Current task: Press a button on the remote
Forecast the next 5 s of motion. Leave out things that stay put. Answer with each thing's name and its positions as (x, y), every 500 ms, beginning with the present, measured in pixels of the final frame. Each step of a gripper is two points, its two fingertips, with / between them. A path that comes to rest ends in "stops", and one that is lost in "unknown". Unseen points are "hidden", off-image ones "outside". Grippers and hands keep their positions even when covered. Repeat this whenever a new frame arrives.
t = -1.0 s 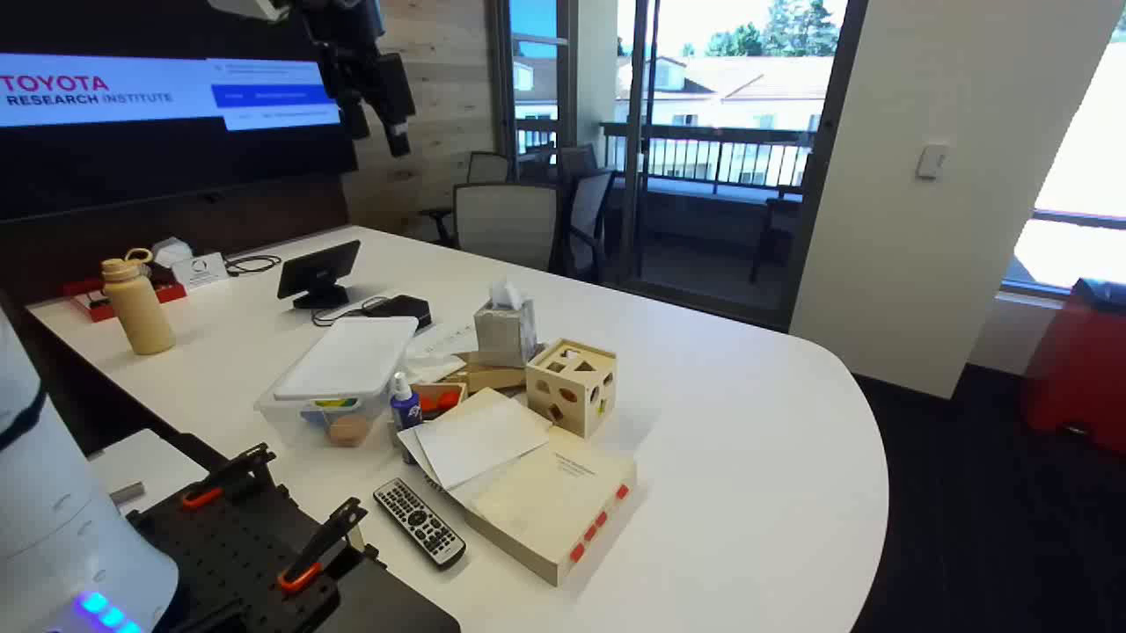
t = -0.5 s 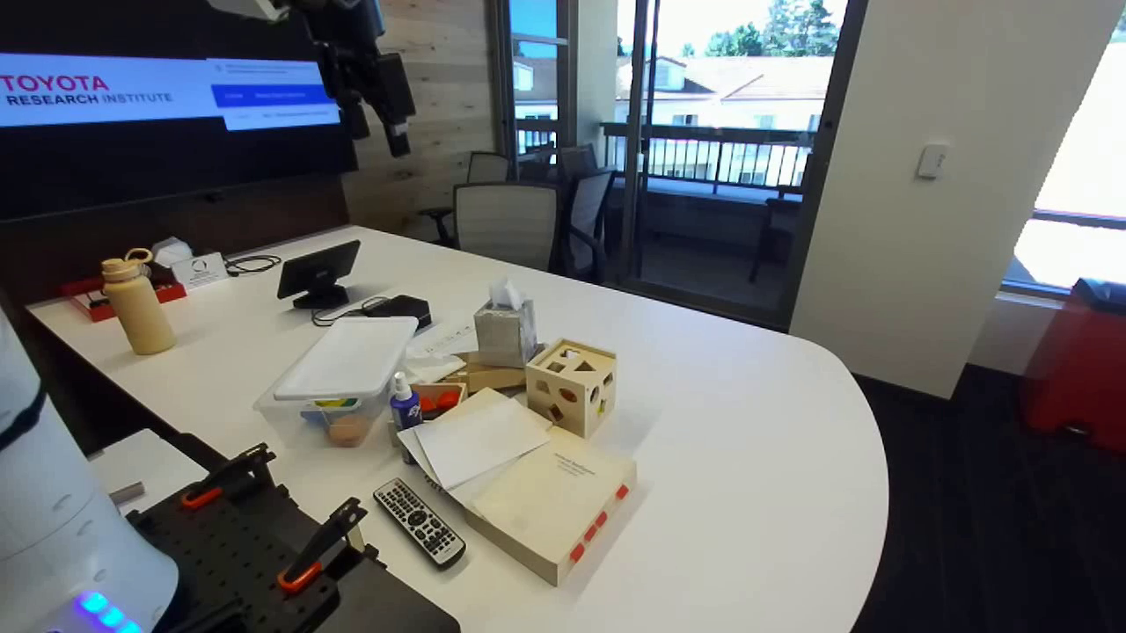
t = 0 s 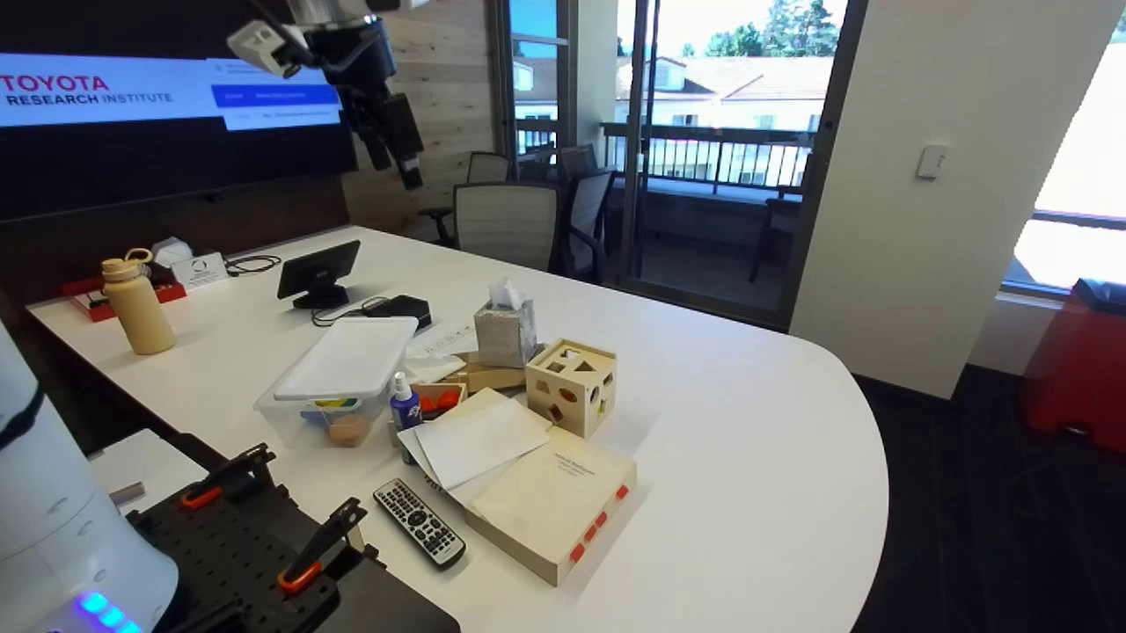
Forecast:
gripper: (417, 183)/(385, 166) (425, 299)/(412, 271) (421, 371)/(413, 339) (401, 429)/(399, 394) (390, 453)/(392, 437) (400, 469)/(400, 469) (407, 498)/(407, 497) (403, 514)/(403, 514) (403, 520)/(403, 519) (413, 520)/(413, 520) (416, 520)/(416, 520)

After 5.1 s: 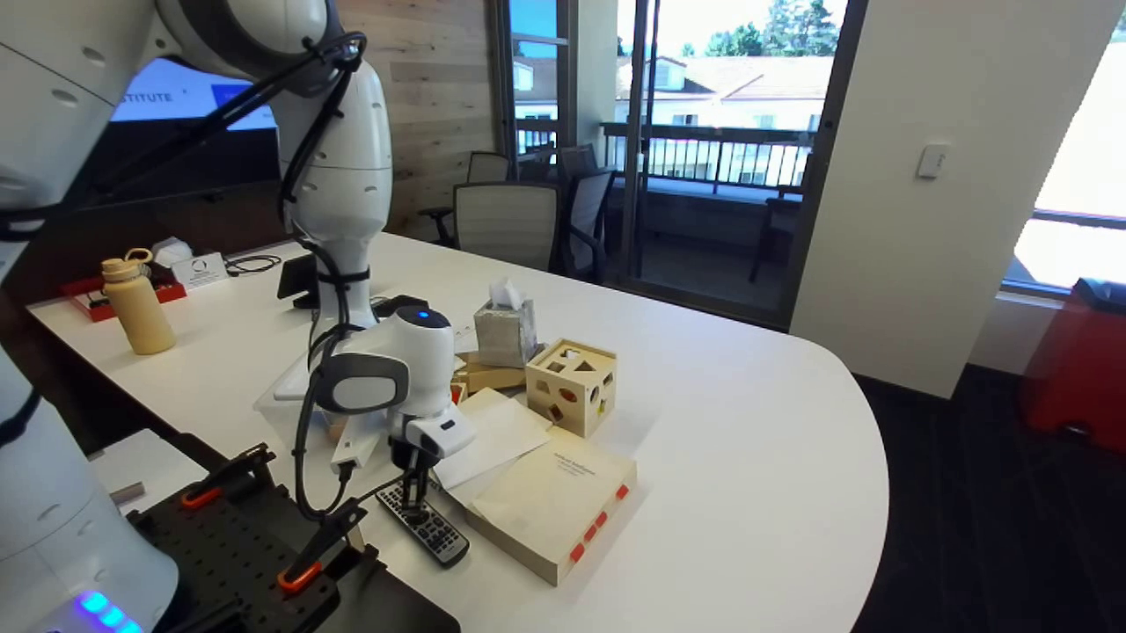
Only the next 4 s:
gripper: (416, 520)/(416, 520) (416, 520)/(416, 520) (417, 521)/(417, 521) (418, 522)/(418, 521) (419, 516)/(419, 516) (430, 484)/(430, 483) (439, 439)/(434, 420) (460, 381)/(444, 355) (442, 333)/(426, 310)

